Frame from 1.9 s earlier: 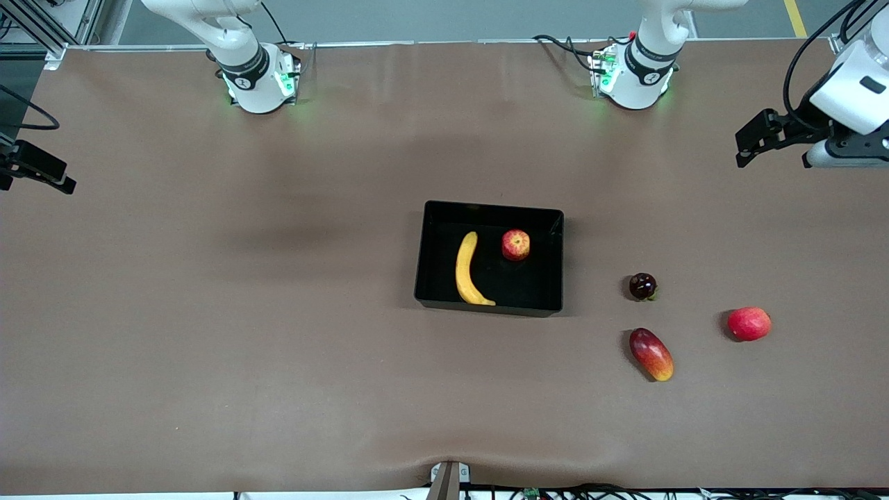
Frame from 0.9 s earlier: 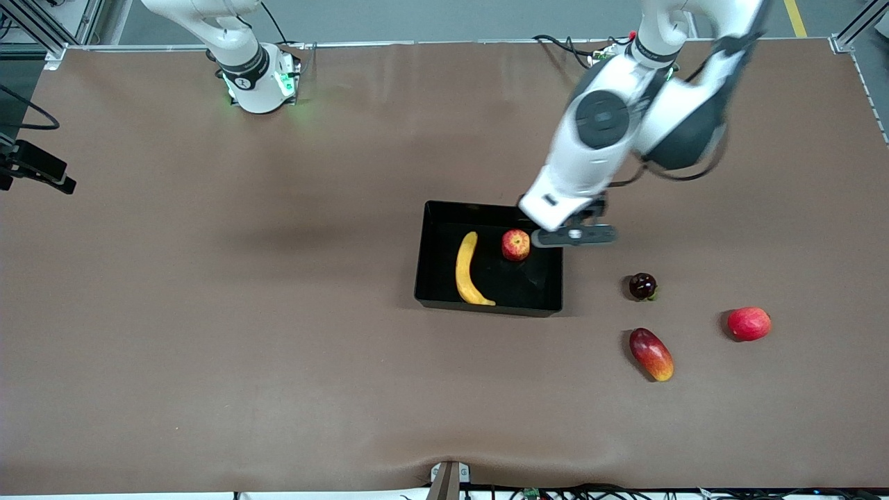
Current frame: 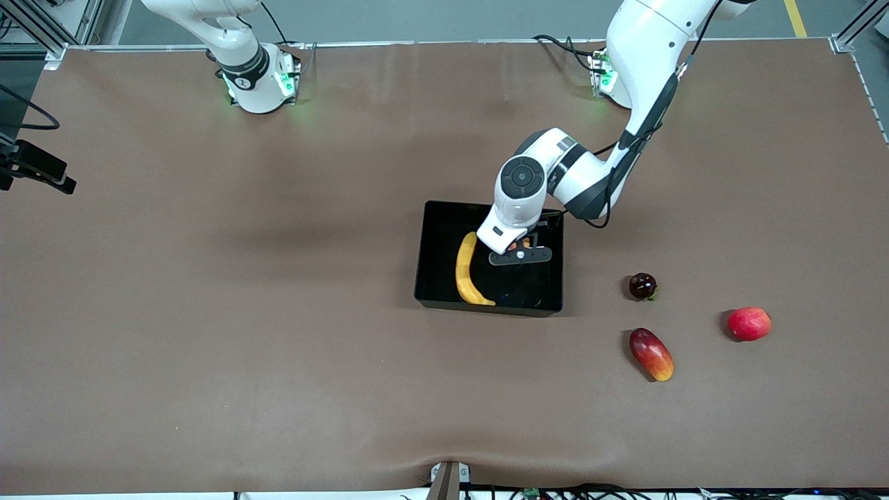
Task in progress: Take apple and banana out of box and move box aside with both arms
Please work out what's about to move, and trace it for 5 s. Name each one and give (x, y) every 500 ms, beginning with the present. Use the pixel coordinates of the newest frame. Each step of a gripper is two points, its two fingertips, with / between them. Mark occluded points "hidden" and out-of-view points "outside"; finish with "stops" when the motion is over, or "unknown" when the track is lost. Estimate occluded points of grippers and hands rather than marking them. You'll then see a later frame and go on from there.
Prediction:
red-yellow apple: (515, 244) (515, 244) (520, 257) (605, 282) (691, 308) (707, 342) (713, 361) stops
robot's left gripper: (494, 240)/(531, 237) (502, 248)/(531, 245) (504, 262)/(532, 257) (575, 286)/(608, 280) (678, 311)/(712, 309) (704, 348)/(734, 348) (698, 365)/(727, 365) (701, 372)/(742, 372) (666, 345)/(711, 349) (534, 293)/(576, 297) (457, 272)/(495, 274)

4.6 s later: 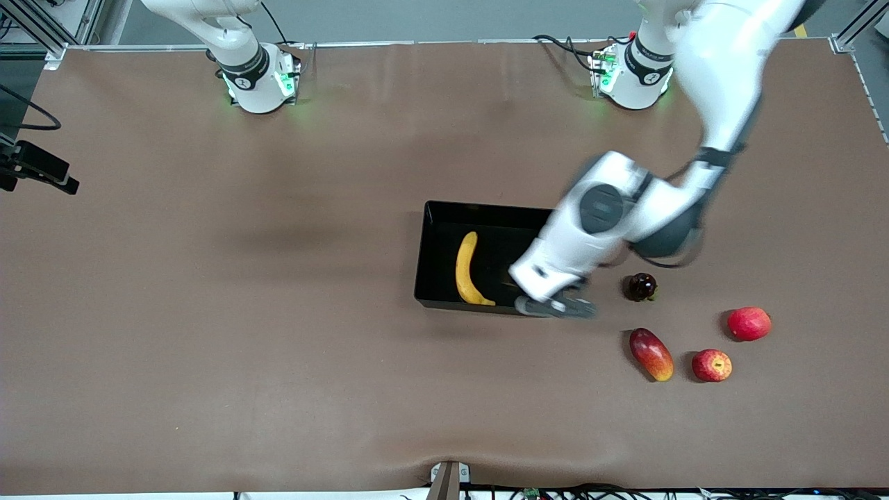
yellow banana: (469, 271) (469, 271) (469, 271) (513, 287) (557, 304) (635, 308) (698, 306) (696, 309) (689, 313) stops
robot's left gripper: (512, 285)/(554, 289) (456, 273)/(494, 275) (455, 275)/(482, 276) (462, 289)/(477, 290) (500, 289)/(517, 290) (633, 309)/(651, 314) (688, 298)/(703, 307) (686, 298)/(699, 307) (677, 303)/(690, 312) (671, 306)/(690, 318) (662, 306)/(703, 318)
robot's right gripper: (17, 185)/(74, 189) (16, 185)/(74, 189) (17, 186)/(74, 189) (17, 186)/(75, 189) (22, 188)/(79, 191) (101, 232)/(154, 229) (172, 253)/(217, 248) (274, 249)/(318, 255) (342, 240)/(384, 251) (368, 250)/(406, 264) (399, 249)/(430, 261)

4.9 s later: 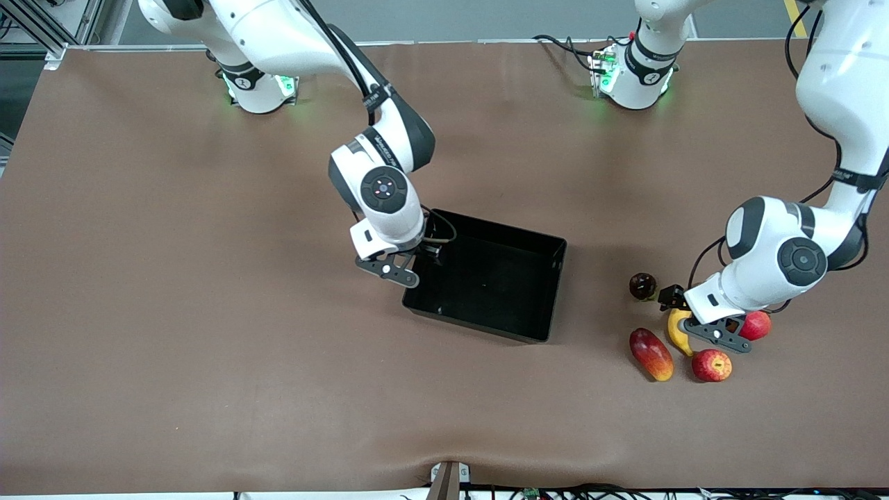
black box: (485, 275) (485, 275) (485, 281) (468, 289) (415, 282) (346, 274) (264, 265) (223, 270) (204, 274) stops
robot's left gripper: (663, 308)/(702, 322) (661, 295)/(710, 298) (680, 273)/(737, 271) (689, 234)/(749, 228) (713, 194)/(772, 187) (711, 193)/(771, 186) (717, 194)/(776, 187) stops
robot's right gripper: (395, 248)/(431, 261) (410, 254)/(421, 258) (416, 256)/(418, 257) (400, 262)/(402, 263) (346, 256)/(348, 257) (282, 253)/(285, 254) (186, 247)/(188, 247) (130, 259)/(132, 259) (130, 263)/(133, 263) (88, 264)/(112, 265) (36, 291)/(84, 287)

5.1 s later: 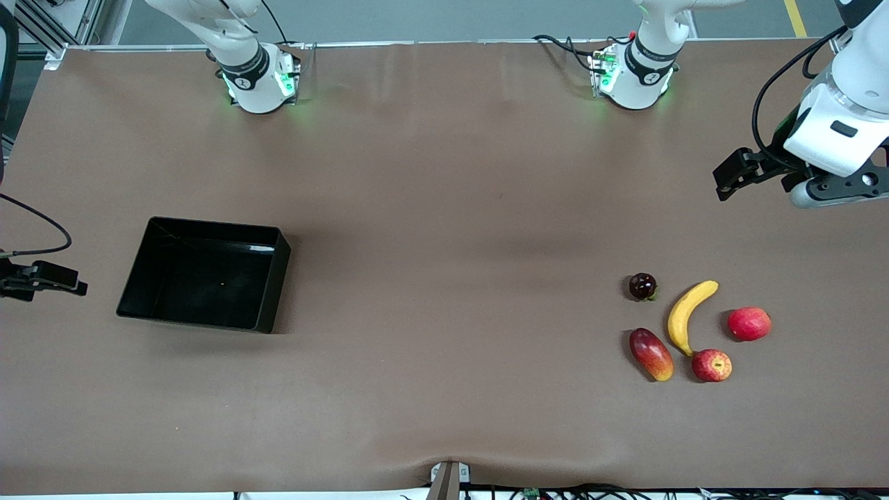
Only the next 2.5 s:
robot's left gripper: (721, 196)/(781, 188) (723, 197)/(781, 188) (732, 198)/(789, 189) (731, 197)/(788, 190) (724, 193)/(783, 190) (740, 190)/(799, 187)
robot's right gripper: (32, 297)/(82, 291) (29, 309)/(91, 296) (46, 238)/(105, 232) (53, 200)/(111, 194) (16, 211)/(79, 207) (33, 195)/(91, 195)

